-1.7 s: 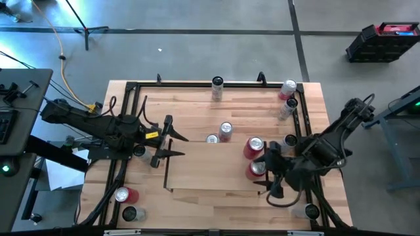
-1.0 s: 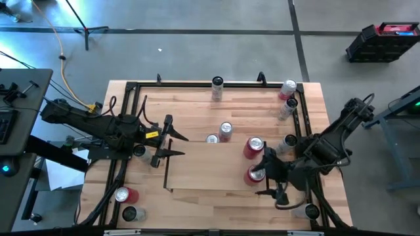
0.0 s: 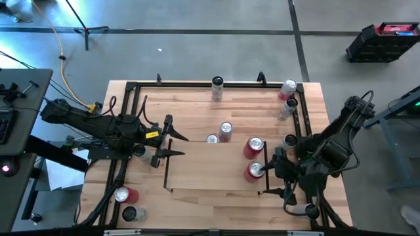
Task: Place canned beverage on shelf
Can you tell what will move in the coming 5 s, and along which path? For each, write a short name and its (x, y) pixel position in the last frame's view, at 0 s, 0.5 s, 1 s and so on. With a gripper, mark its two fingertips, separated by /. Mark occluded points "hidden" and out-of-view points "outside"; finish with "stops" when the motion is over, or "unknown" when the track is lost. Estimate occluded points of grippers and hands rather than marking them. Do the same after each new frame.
robot's right gripper: (262, 190)/(260, 170) (256, 185)/(255, 165) (254, 187)/(251, 167) (258, 184)/(257, 164) (258, 184)/(257, 164) (255, 183)/(254, 164) (254, 177)/(253, 158) (250, 159)/(253, 141) (248, 158)/(250, 141) stops

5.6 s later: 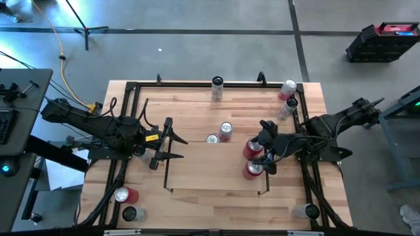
robot's right gripper: (249, 160)/(251, 142) (248, 162)/(249, 144) (248, 171)/(246, 151) (255, 170)/(255, 151) (252, 169)/(252, 150) (252, 167)/(253, 148) (254, 163)/(255, 144) (255, 165)/(255, 146) (254, 161)/(256, 142) (253, 164)/(254, 144) (254, 164)/(255, 145)

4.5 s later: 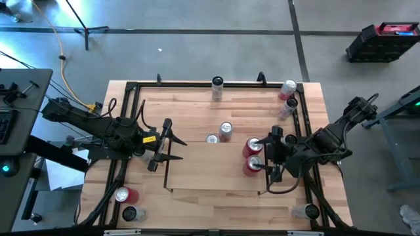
robot's left gripper: (188, 146)/(184, 159) (188, 146)/(184, 159) (188, 146)/(184, 159) (188, 146)/(184, 159) (188, 146)/(184, 159) (188, 146)/(184, 159) (188, 146)/(184, 159) (176, 135)/(175, 146) (156, 141)/(156, 150) (133, 168)/(134, 178) (112, 183)/(112, 194)
robot's right gripper: (253, 164)/(254, 144) (254, 164)/(255, 145) (253, 162)/(255, 143) (253, 162)/(255, 143) (254, 161)/(256, 142) (254, 160)/(256, 141) (252, 160)/(254, 141) (251, 151)/(255, 131) (250, 149)/(255, 129) (248, 156)/(253, 134) (233, 158)/(241, 136)

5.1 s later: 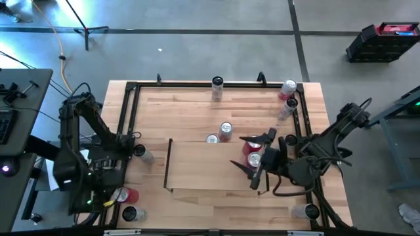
red soda can: (127, 195) (127, 195) (127, 195) (129, 194) (132, 193) (134, 191) stops
robot's left gripper: (112, 183)/(112, 194) (121, 182)/(121, 197) (123, 186)/(121, 201) (125, 184)/(124, 199) (129, 183)/(129, 198) (130, 177)/(130, 192) (130, 177)/(130, 193) (131, 178)/(131, 195) (132, 180)/(133, 199) stops
robot's right gripper: (230, 160)/(238, 138) (223, 158)/(233, 138) (220, 157)/(229, 137) (220, 159)/(228, 139) (220, 159)/(228, 139) (221, 159)/(229, 139) (221, 161)/(229, 141) (221, 160)/(229, 141) (220, 161)/(228, 141) stops

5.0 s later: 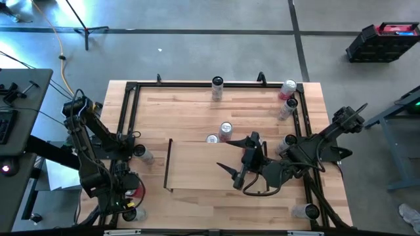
red soda can: (135, 190) (135, 190) (135, 187) (136, 180) (146, 160) (165, 142) (184, 141) (186, 151) stops
robot's left gripper: (132, 179)/(132, 198) (133, 178)/(133, 195) (133, 177)/(133, 190) (132, 166)/(132, 181) (144, 149)/(144, 165) (168, 131)/(167, 147) (184, 131)/(182, 146) (185, 139)/(182, 153) (185, 142)/(182, 157) stops
robot's right gripper: (217, 162)/(225, 142) (217, 162)/(225, 142) (217, 162)/(225, 142) (217, 163)/(224, 143) (217, 164)/(224, 145) (212, 157)/(219, 138) (212, 156)/(219, 136) (214, 157)/(220, 137) stops

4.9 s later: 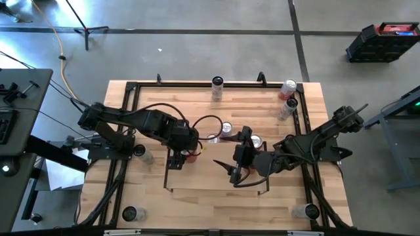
robot's left gripper: (188, 141)/(185, 158) (183, 139)/(180, 156) (169, 133)/(167, 151) (164, 131)/(165, 148) (162, 120)/(168, 135) (165, 120)/(171, 136) (166, 120)/(171, 136) (166, 122)/(171, 137) stops
robot's right gripper: (214, 159)/(219, 139) (213, 157)/(218, 137) (196, 159)/(196, 139) (189, 159)/(185, 137) (189, 158)/(184, 136) (189, 158)/(183, 137) (187, 159)/(181, 139) (185, 156)/(181, 139) (185, 156)/(181, 142) (185, 157)/(182, 142) (196, 167)/(192, 151)

